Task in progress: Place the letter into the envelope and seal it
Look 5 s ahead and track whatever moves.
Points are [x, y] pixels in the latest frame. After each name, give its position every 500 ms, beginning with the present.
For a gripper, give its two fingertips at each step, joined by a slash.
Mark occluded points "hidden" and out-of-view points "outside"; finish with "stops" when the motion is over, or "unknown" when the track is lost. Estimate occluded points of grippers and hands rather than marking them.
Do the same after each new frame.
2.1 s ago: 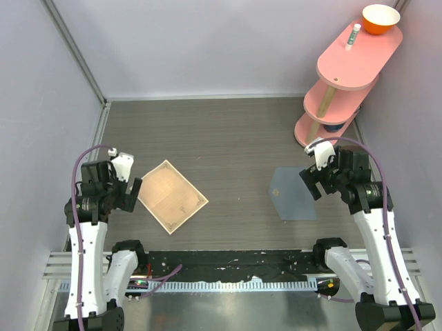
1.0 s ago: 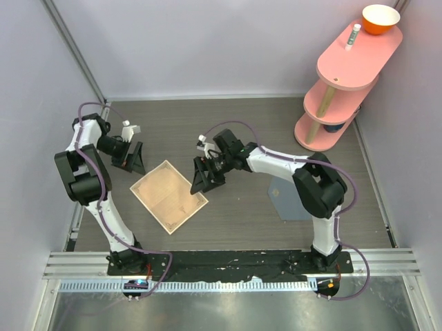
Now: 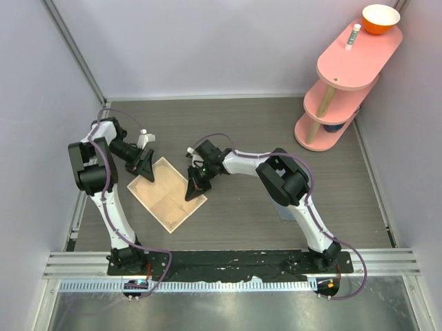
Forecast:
beige letter: [167, 195] [166, 193] [167, 180] [187, 173] [192, 177] [192, 179] [198, 186] [204, 208] [208, 202] [209, 197] [209, 197]
left gripper: [153, 182]/[148, 180] [152, 181]/[151, 180] [155, 171]/[153, 171] [168, 168]/[166, 170] [171, 173]/[170, 180] [177, 180]/[176, 211] [185, 187]/[181, 218] [184, 183]/[181, 209] [188, 193]/[187, 202] [188, 198]/[187, 200] [188, 198]/[187, 200]
right gripper: [185, 200]/[187, 201] [185, 200]/[187, 201] [211, 170]/[230, 168] [218, 185]/[235, 188] [211, 175]/[212, 177] [206, 171]/[208, 173] [216, 179]/[217, 181] [228, 192]/[230, 195] [224, 187]/[231, 201] [231, 172]/[232, 195] [228, 172]/[224, 192]

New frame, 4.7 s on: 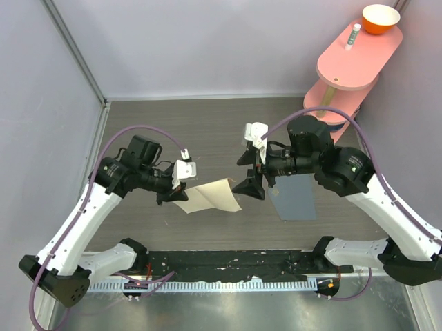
beige letter: [209, 197] [209, 197] [207, 193] [207, 184] [204, 177] [207, 178] [205, 184] [216, 199] [216, 209] [213, 205] [210, 197]
left gripper: [188, 199]/[187, 201] [189, 197]/[188, 199] [189, 198]/[188, 200] [186, 184]/[189, 198] [188, 177]/[188, 183] [196, 176]/[195, 178] [202, 181]/[202, 184] [200, 189]/[199, 191] [199, 195]/[198, 197] [197, 192]/[196, 196] [197, 185]/[195, 198]
right gripper: [237, 163]/[232, 191] [219, 179]/[217, 193] [218, 181]/[218, 185] [225, 176]/[227, 178] [226, 175]/[228, 178] [214, 175]/[213, 184] [205, 176]/[202, 196] [216, 176]/[215, 203] [222, 178]/[223, 204] [218, 187]/[219, 201] [215, 195]/[215, 197]

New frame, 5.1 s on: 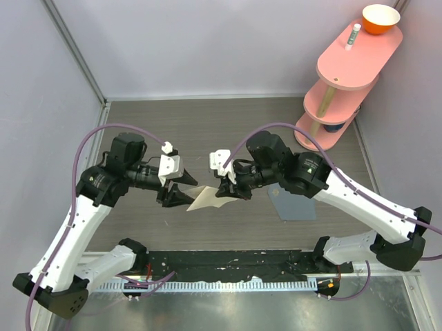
beige letter: [211, 197] [213, 193] [212, 194] [212, 198] [213, 201] [214, 200] [219, 194] [220, 194] [213, 179] [198, 182] [186, 196]
left gripper: [198, 183]/[195, 201] [191, 174]/[192, 202] [198, 189]/[198, 196] [200, 197]/[200, 200] [209, 183]/[209, 192] [212, 183]/[212, 188] [207, 179]/[209, 191] [206, 186]/[208, 192] [202, 177]/[201, 179] [190, 179]/[189, 181] [182, 191]/[180, 191]
right gripper: [215, 194]/[215, 197] [217, 191]/[217, 194] [217, 185]/[214, 199] [221, 198]/[221, 203] [224, 204]/[224, 207] [225, 202]/[225, 205] [229, 196]/[229, 199] [229, 197]/[230, 200] [229, 188]/[230, 191] [237, 188]/[258, 187] [242, 190]/[261, 189]

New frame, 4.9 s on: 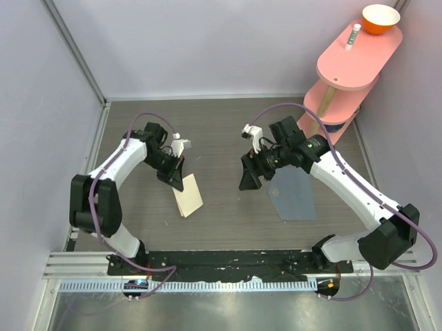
blue-grey envelope: [294, 194] [294, 194] [294, 194] [291, 194] [264, 190] [250, 186] [248, 185] [242, 182] [233, 175] [229, 168] [212, 208]
left gripper: [183, 190]/[182, 191] [177, 192]/[175, 192] [183, 180]/[169, 173] [189, 174]/[173, 173] [196, 178]/[180, 180] [214, 179]/[199, 182] [233, 176]/[218, 179] [241, 175]/[231, 176] [238, 173]/[233, 174] [230, 169]/[228, 171] [213, 204]/[212, 206]
right gripper: [240, 190]/[259, 188] [252, 192]/[268, 190] [298, 198]/[308, 192] [295, 203]/[307, 198] [269, 202]/[279, 197] [264, 187]/[269, 186] [268, 184]/[270, 185] [260, 188]/[262, 189] [256, 184]/[261, 184] [264, 173]/[277, 171] [254, 178]/[278, 175]

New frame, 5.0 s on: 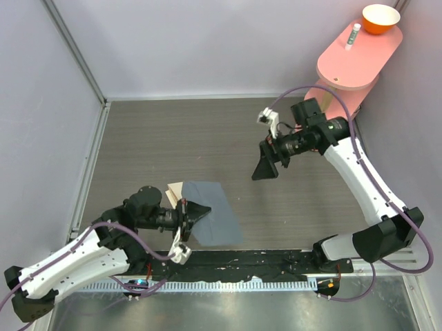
blue-grey envelope: [210, 213] [209, 228] [210, 236] [210, 238] [215, 223] [228, 198] [233, 186] [231, 185] [231, 186] [229, 180] [231, 173]
left gripper: [211, 208]/[211, 210] [213, 224]/[212, 226] [214, 233]/[213, 235] [214, 235]/[213, 237] [213, 223]/[212, 225] [204, 187]/[202, 208] [208, 171]/[212, 192] [213, 169]/[215, 176] [224, 173]/[223, 176] [221, 166]/[221, 171] [199, 167]/[189, 173]
right gripper: [252, 179]/[277, 177] [236, 198]/[260, 192] [226, 212]/[247, 200] [224, 215]/[234, 208] [230, 203]/[234, 202] [244, 185]/[246, 187] [248, 177]/[249, 179] [246, 176]/[248, 178] [242, 174]/[243, 177] [242, 171]/[243, 173] [246, 168]/[247, 170]

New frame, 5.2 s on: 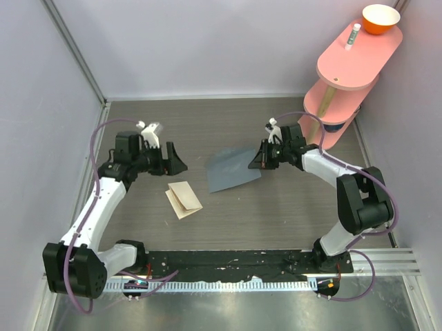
beige letter: [184, 200] [184, 200] [185, 199] [193, 196] [216, 191] [220, 189] [222, 187] [220, 185] [219, 184] [221, 177] [219, 179]
left gripper: [187, 168]/[172, 174] [184, 189]/[167, 198] [186, 193]/[172, 201] [194, 191]/[193, 193] [214, 190]/[213, 192] [214, 182]/[217, 191] [205, 172]/[215, 189] [214, 180]/[218, 188] [218, 183]/[217, 185] [213, 182]/[213, 184] [214, 180]/[213, 183]
right gripper: [248, 166]/[249, 168] [250, 178]/[265, 182] [252, 171]/[268, 175] [247, 172]/[266, 177] [229, 197]/[250, 198] [225, 196]/[227, 198] [226, 191]/[227, 194] [224, 190]/[225, 192] [224, 187]/[225, 190] [224, 181]/[225, 184] [224, 182]/[224, 185]

